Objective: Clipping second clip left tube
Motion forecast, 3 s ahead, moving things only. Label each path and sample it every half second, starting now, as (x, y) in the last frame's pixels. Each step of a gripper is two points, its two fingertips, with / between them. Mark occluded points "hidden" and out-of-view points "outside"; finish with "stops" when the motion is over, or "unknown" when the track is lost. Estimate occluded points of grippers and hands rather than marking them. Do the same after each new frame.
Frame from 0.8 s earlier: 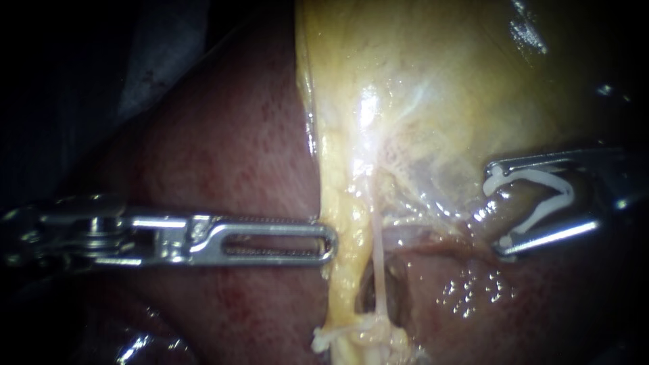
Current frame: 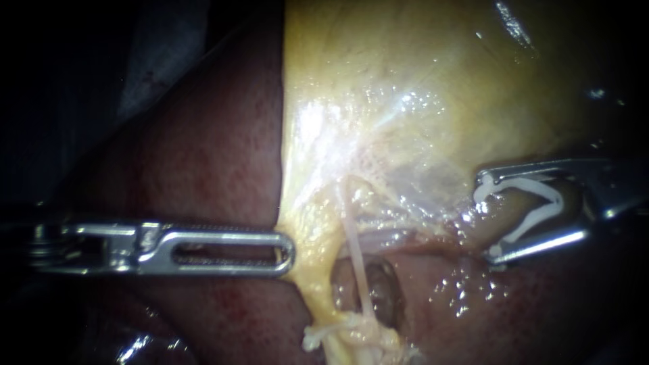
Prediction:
white surgical clip: (520, 212) (471, 240) (421, 268) (374, 294) (345, 306) (324, 316) (315, 323)
right gripper: (479, 175)/(490, 264) (432, 206)/(439, 291) (384, 237)/(388, 318) (340, 266)/(342, 342) (310, 280)/(313, 350) (291, 292)/(294, 357) (282, 309)/(286, 355)

